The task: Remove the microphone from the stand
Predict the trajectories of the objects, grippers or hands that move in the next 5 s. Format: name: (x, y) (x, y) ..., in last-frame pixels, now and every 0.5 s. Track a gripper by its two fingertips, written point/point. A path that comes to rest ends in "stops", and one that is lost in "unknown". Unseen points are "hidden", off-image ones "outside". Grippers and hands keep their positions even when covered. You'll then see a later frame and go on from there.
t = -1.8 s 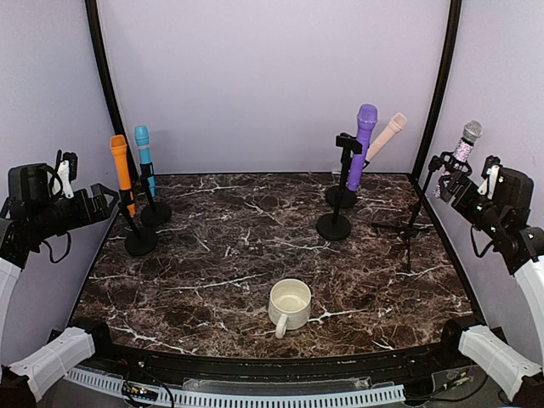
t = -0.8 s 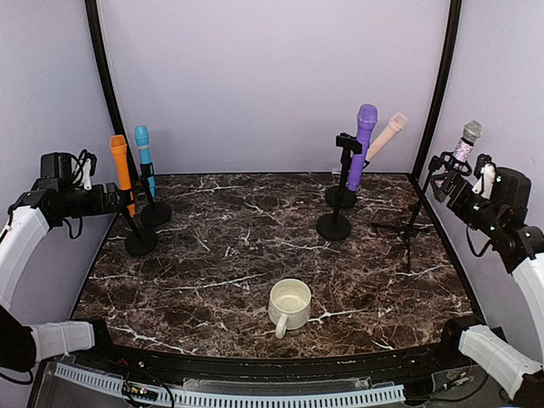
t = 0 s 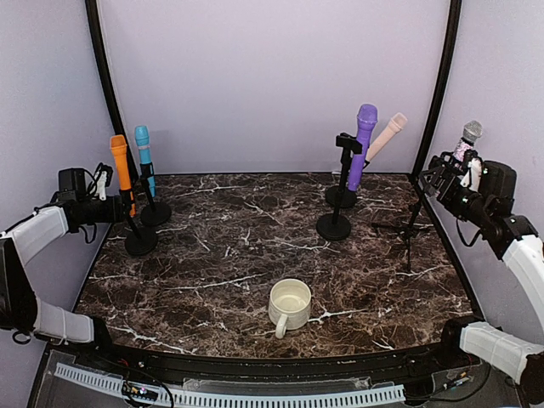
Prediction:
orange microphone: (123, 173) (124, 173) (124, 173) (155, 175) (202, 187) (234, 204) (242, 211) (243, 212) (245, 212) (248, 212) (250, 212)
black round-base microphone stand: (138, 229) (138, 229) (138, 229) (168, 235) (208, 251) (227, 266) (228, 271) (230, 270) (231, 269) stops
robot's left gripper: (115, 207)/(130, 206) (118, 209)/(130, 209) (123, 207)/(128, 207) (141, 210)/(145, 211) (192, 220)/(196, 223) (218, 242)/(220, 247) (222, 246)/(224, 252) (222, 246)/(225, 252) (223, 245)/(226, 251) stops
robot's right gripper: (420, 174)/(441, 192) (422, 172)/(443, 190) (426, 175)/(448, 192) (414, 179)/(433, 189) (351, 207)/(370, 208) (262, 205)/(292, 203) (234, 182)/(268, 186) (234, 189)/(252, 191) (235, 196)/(251, 193) (240, 195)/(256, 193) (244, 190)/(263, 193)

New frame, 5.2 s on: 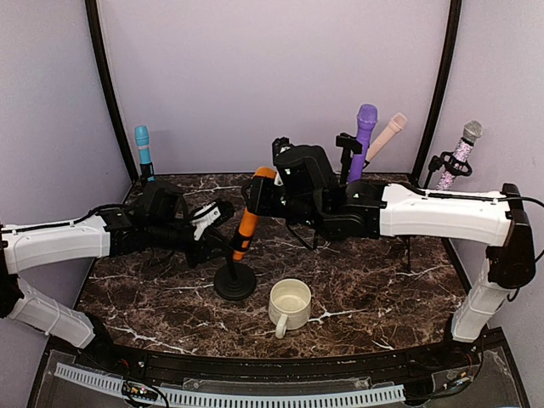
orange microphone: (252, 212) (252, 210) (258, 211) (261, 212) (263, 212) (264, 212) (272, 212) (277, 211) stops
black round-base microphone stand: (235, 269) (237, 267) (239, 267) (240, 267) (241, 267) (245, 266) (250, 267) (254, 266) stops
robot's left gripper: (227, 244)/(230, 250) (229, 243)/(232, 249) (233, 244)/(235, 251) (234, 244)/(237, 251) (235, 244)/(238, 251) (238, 244)/(241, 250) (243, 244)/(246, 251) (248, 244)/(250, 251) stops
robot's right gripper: (245, 189)/(263, 192) (241, 193)/(260, 193) (250, 192)/(269, 194) (254, 191)/(273, 194) (256, 195)/(273, 196) (258, 195)/(276, 195) (267, 193)/(285, 195) (272, 190)/(291, 194) (271, 191)/(288, 192) (269, 197)/(286, 193) (274, 195)/(292, 195)

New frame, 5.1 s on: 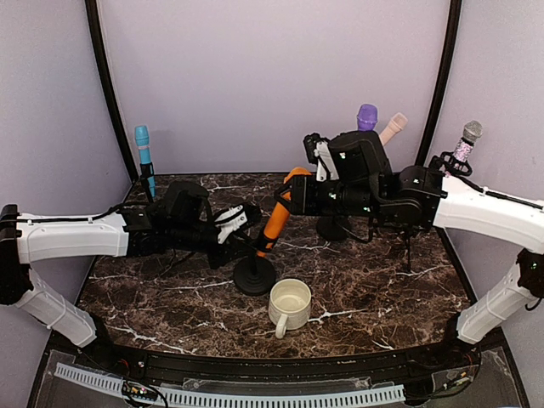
orange microphone: (281, 210) (282, 206) (282, 205) (281, 203) (282, 201) (288, 187) (314, 162) (358, 182) (370, 257) (346, 306) (340, 312)
black round-base microphone stand: (256, 265) (256, 262) (257, 261) (257, 261) (257, 260) (256, 260) (244, 257) (198, 248) (142, 239) (125, 243) (126, 243)
robot's left gripper: (249, 244)/(252, 251) (250, 242)/(252, 249) (251, 240)/(253, 247) (250, 242)/(252, 249) (250, 240)/(252, 247) (250, 241)/(253, 248) (248, 240)/(251, 247) (186, 219)/(191, 223) (122, 214)/(128, 214) (112, 219)/(118, 219) (104, 217)/(123, 215)
robot's right gripper: (278, 192)/(296, 194) (279, 188)/(297, 190) (277, 187)/(294, 186) (274, 195)/(290, 190) (280, 183)/(298, 186) (280, 188)/(296, 186) (309, 130)/(323, 133) (374, 157)/(388, 164) (372, 236)/(387, 241) (347, 283)/(359, 289) (336, 285)/(348, 293)

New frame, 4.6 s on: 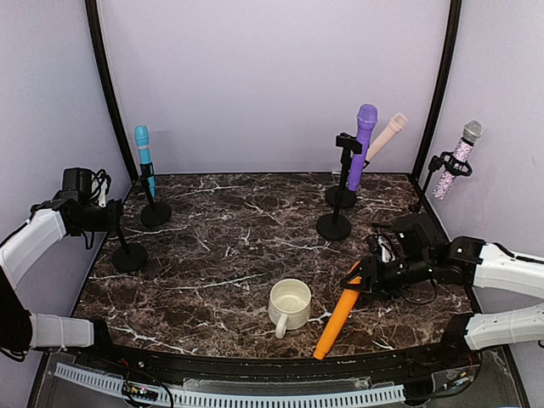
orange microphone: (341, 309) (339, 313) (327, 315) (320, 315) stops
blue microphone: (145, 160) (145, 160) (145, 160) (145, 160) (145, 160) (145, 160) (145, 160) (145, 160) (149, 161) (170, 172) (190, 182)
black round-base microphone stand: (153, 201) (153, 201) (153, 201) (153, 201) (153, 201) (153, 201) (153, 201) (153, 201) (156, 203) (174, 217) (192, 231)
robot's left gripper: (112, 219)/(118, 219) (101, 214)/(123, 212) (97, 209)/(120, 207) (104, 188)/(126, 186) (126, 182)/(142, 180) (135, 183)/(147, 182) (139, 181)/(148, 181) (141, 179)/(150, 179) (145, 180)/(150, 181) (147, 184)/(153, 184) (176, 192)/(182, 194)
robot's right gripper: (343, 284)/(354, 291) (336, 284)/(349, 292) (337, 279)/(358, 290) (341, 258)/(363, 271) (337, 238)/(359, 250) (331, 237)/(354, 247) (325, 233)/(348, 243) (320, 231)/(344, 240) (320, 230)/(343, 239) (324, 222)/(347, 232) (328, 214)/(348, 222)

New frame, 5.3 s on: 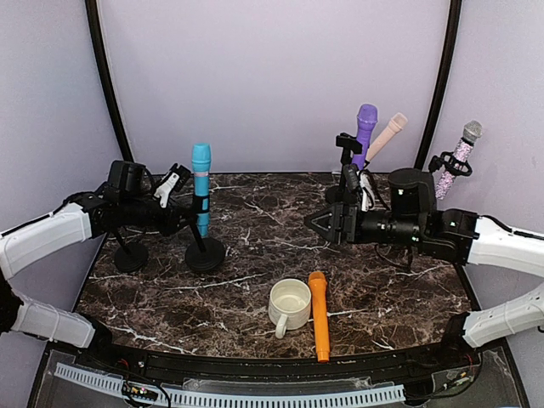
blue microphone: (201, 188) (228, 227) (244, 246) (246, 244) (250, 244) (258, 247) (266, 243) (266, 240) (270, 241) (273, 237) (275, 237)
black round-base microphone stand: (202, 239) (220, 278) (229, 293) (231, 292) (234, 292) (238, 294) (240, 292) (244, 289) stops
robot's left gripper: (192, 214)/(196, 217) (212, 252)/(215, 258) (225, 268)/(228, 275) (227, 268)/(230, 275) (230, 268)/(233, 275) (234, 270)/(236, 277) (240, 266)/(243, 273) (241, 264)/(244, 272) (243, 266)/(246, 274) (244, 265)/(247, 272) (244, 262)/(247, 269)
robot's right gripper: (305, 222)/(326, 224) (253, 207)/(281, 205) (236, 211)/(269, 210) (237, 226)/(257, 225) (241, 227)/(259, 225) (250, 234)/(265, 230) (263, 224)/(280, 225) (263, 222)/(280, 222) (266, 228)/(281, 224) (271, 222)/(287, 220) (272, 219)/(289, 219)

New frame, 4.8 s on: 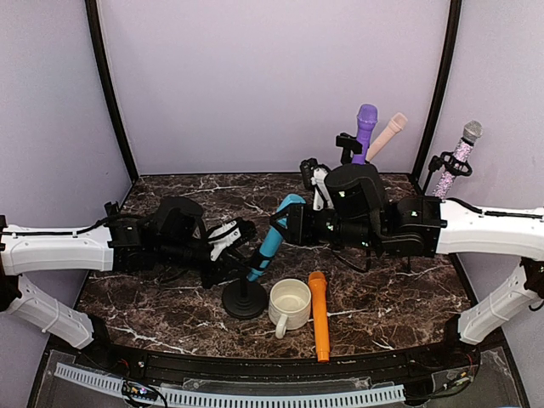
blue microphone: (275, 235) (276, 238) (280, 236) (285, 231) (296, 209) (328, 200) (369, 252) (362, 297) (351, 311) (346, 306) (335, 307)
black round-base microphone stand: (246, 287) (246, 288) (247, 289) (248, 289) (248, 288) (246, 283) (222, 257) (186, 227) (161, 211) (153, 209) (153, 209)
robot's left gripper: (244, 262)/(247, 270) (245, 264)/(248, 272) (246, 266)/(249, 273) (248, 264)/(250, 272) (245, 264)/(248, 271) (242, 260)/(246, 267) (220, 236)/(225, 242) (183, 196)/(189, 199) (152, 184)/(158, 185) (146, 187)/(152, 188) (139, 184)/(155, 187)
robot's right gripper: (273, 218)/(290, 219) (275, 226)/(290, 223) (279, 227)/(292, 222) (288, 216)/(303, 216) (299, 188)/(313, 191) (332, 170)/(344, 175) (370, 230)/(385, 233) (360, 283)/(376, 283) (338, 284)/(352, 286) (334, 279)/(348, 282) (331, 272)/(353, 280)

